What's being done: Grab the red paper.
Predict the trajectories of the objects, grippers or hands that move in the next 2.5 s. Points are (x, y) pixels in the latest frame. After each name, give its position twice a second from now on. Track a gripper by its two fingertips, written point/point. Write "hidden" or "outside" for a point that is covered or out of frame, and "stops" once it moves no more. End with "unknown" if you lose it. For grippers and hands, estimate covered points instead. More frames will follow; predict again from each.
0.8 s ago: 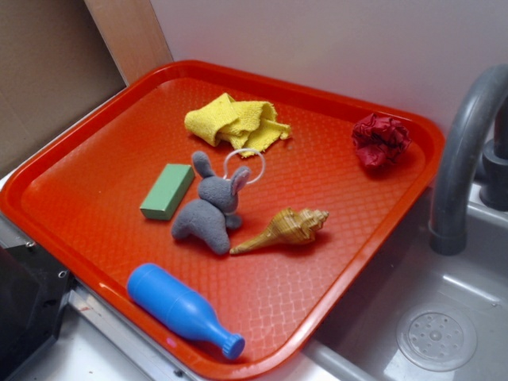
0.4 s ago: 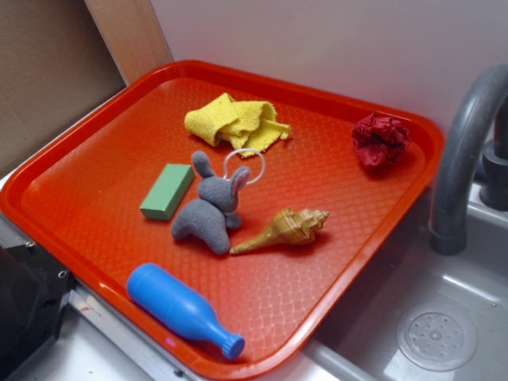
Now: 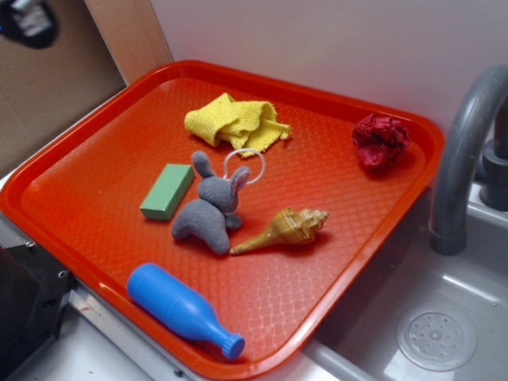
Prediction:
crumpled red paper: (380, 141) (380, 141) (380, 141) (380, 140) (380, 135) (338, 141)
black robot gripper: (0, 20)/(30, 38) (138, 46)/(187, 67) (276, 72)/(343, 95) (322, 103)/(387, 129) (348, 127)/(408, 146) (310, 139)/(360, 160)

